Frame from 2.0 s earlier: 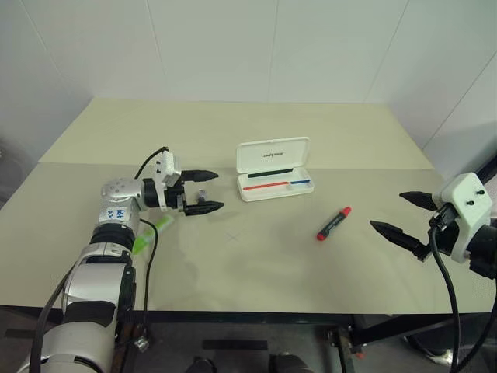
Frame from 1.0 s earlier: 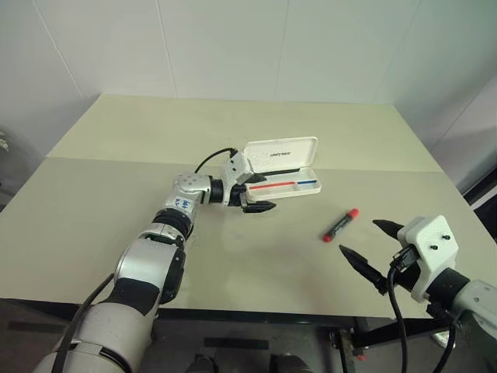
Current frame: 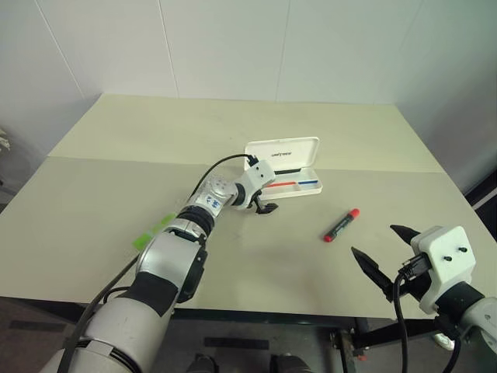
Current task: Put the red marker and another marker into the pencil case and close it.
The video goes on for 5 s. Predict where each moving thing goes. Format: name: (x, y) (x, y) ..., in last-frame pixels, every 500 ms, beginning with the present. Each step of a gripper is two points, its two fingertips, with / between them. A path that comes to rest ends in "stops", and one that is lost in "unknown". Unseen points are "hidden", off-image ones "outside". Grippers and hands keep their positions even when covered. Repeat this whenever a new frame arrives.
white pencil case: (283, 168) (277, 165) (270, 160) (274, 154) (266, 198) (264, 212) (263, 212) (263, 212) (262, 212) (261, 212) (258, 213)
left gripper: (278, 206)/(265, 183) (270, 198)/(262, 184) (263, 191)/(259, 184) (261, 193)/(258, 187) (240, 228)/(238, 224) (235, 239)/(235, 234) (234, 242)/(234, 227) (233, 247)/(232, 218) (224, 235)/(220, 202) (211, 224)/(204, 190) (200, 224)/(198, 190)
right gripper: (351, 246)/(390, 226) (355, 241)/(394, 219) (359, 236)/(398, 214) (358, 234)/(395, 211) (356, 240)/(390, 215) (356, 240)/(390, 215) (354, 240)/(387, 215) (351, 241)/(383, 215) (349, 236)/(379, 214) (352, 224)/(387, 210) (366, 211)/(411, 210)

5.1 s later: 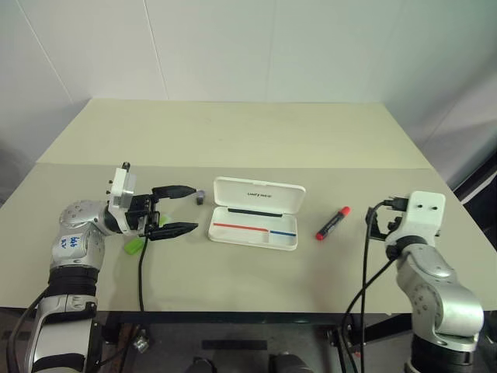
red marker: (333, 223) (332, 223) (327, 221) (337, 222) (349, 223) (366, 217) (343, 198) (292, 208) (259, 215) (259, 224) (261, 224)
left gripper: (198, 225)/(196, 190) (200, 227)/(198, 192) (200, 233)/(200, 197) (201, 234)/(200, 197) (201, 234)/(200, 198) (203, 232)/(201, 196) (206, 225)/(205, 190) (204, 218)/(200, 185) (201, 216)/(196, 184) (200, 218)/(196, 186) (203, 225)/(199, 191)
right gripper: (369, 208)/(415, 210) (339, 213)/(374, 216) (323, 214)/(353, 219) (332, 217)/(355, 221) (344, 220)/(360, 223) (361, 216)/(372, 217) (337, 200)/(345, 193) (287, 212)/(291, 202) (254, 220)/(256, 205) (249, 225)/(251, 194) (248, 238)/(261, 200)

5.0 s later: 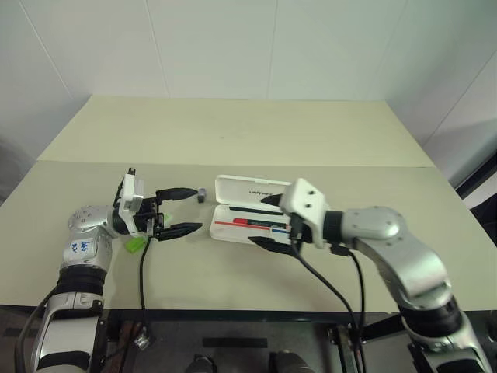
green highlighter: (149, 234) (150, 234) (150, 234) (151, 235) (158, 232) (186, 201) (221, 214) (237, 220) (244, 223) (247, 227) (248, 231)
left gripper: (203, 225)/(199, 191) (188, 228)/(176, 202) (171, 240)/(156, 218) (165, 246)/(153, 224) (170, 235)/(166, 222) (198, 203)/(193, 190) (231, 218)/(230, 204) (247, 226)/(246, 212) (254, 230)/(254, 216) (255, 233)/(256, 217) (254, 237)/(258, 214)
right gripper: (248, 238)/(261, 200) (281, 243)/(297, 206) (307, 245)/(325, 207) (317, 244)/(337, 206) (319, 241)/(341, 205) (323, 243)/(346, 207) (333, 249)/(357, 212) (336, 253)/(362, 218) (338, 258)/(365, 224) stops

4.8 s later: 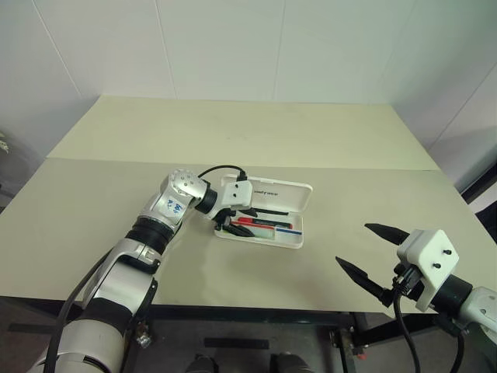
small purple pencil sharpener: hidden hidden hidden (209, 194) (209, 194) (209, 194) (207, 195) (206, 185) (216, 143) (272, 179) (297, 221)
left gripper: (255, 236)/(258, 217) (254, 239)/(257, 211) (244, 227)/(245, 196) (232, 209)/(228, 177) (229, 205)/(216, 181) (225, 200)/(204, 185) (220, 197)/(199, 190) (211, 185)/(202, 182) (223, 144)/(214, 138) (278, 186)/(276, 176) (304, 229)/(302, 216)
right gripper: (335, 257)/(364, 225) (335, 254)/(365, 222) (339, 258)/(368, 225) (342, 260)/(370, 226) (345, 257)/(371, 224) (347, 255)/(372, 221) (349, 253)/(374, 219) (351, 250)/(376, 216) stops

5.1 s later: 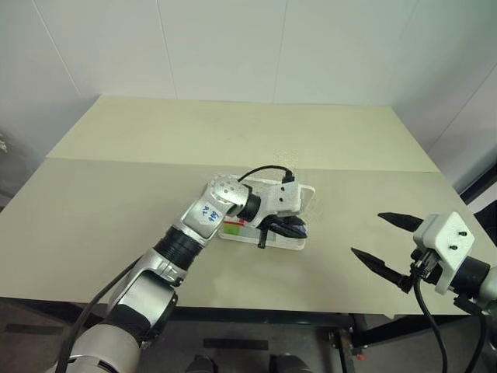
white pencil case: (266, 212) (266, 212) (266, 212) (266, 212) (266, 212) (266, 212) (266, 213) (266, 213) (264, 225) stops
small purple pencil sharpener: (300, 228) (297, 232) (294, 235) (292, 239) (292, 239) (292, 239) (293, 239) (293, 239) (293, 239) hidden hidden
left gripper: (307, 236)/(305, 223) (304, 239)/(301, 226) (300, 242)/(296, 229) (301, 248)/(299, 231) (301, 253)/(299, 222) (290, 203)/(289, 176) (266, 169)/(265, 165) (248, 169)/(245, 166) (241, 203)/(239, 200) (245, 217)/(245, 213) (251, 217)/(252, 212)
right gripper: (351, 248)/(377, 214) (354, 260)/(380, 228) (360, 270)/(384, 241) (360, 266)/(388, 238) (359, 263)/(388, 235) (360, 268)/(387, 239) (366, 254)/(391, 223) (368, 252)/(395, 221) (369, 253)/(397, 223) (373, 248)/(397, 217) (373, 241)/(396, 208)

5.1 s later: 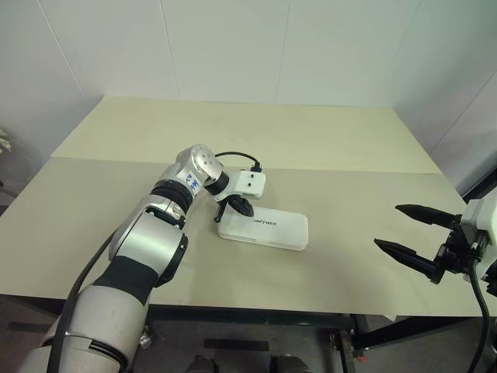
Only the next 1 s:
left gripper: (252, 217)/(253, 212) (257, 204)/(258, 201) (247, 199)/(244, 180)
right gripper: (374, 240)/(395, 207) (379, 234)/(402, 201) (382, 232)/(405, 199)

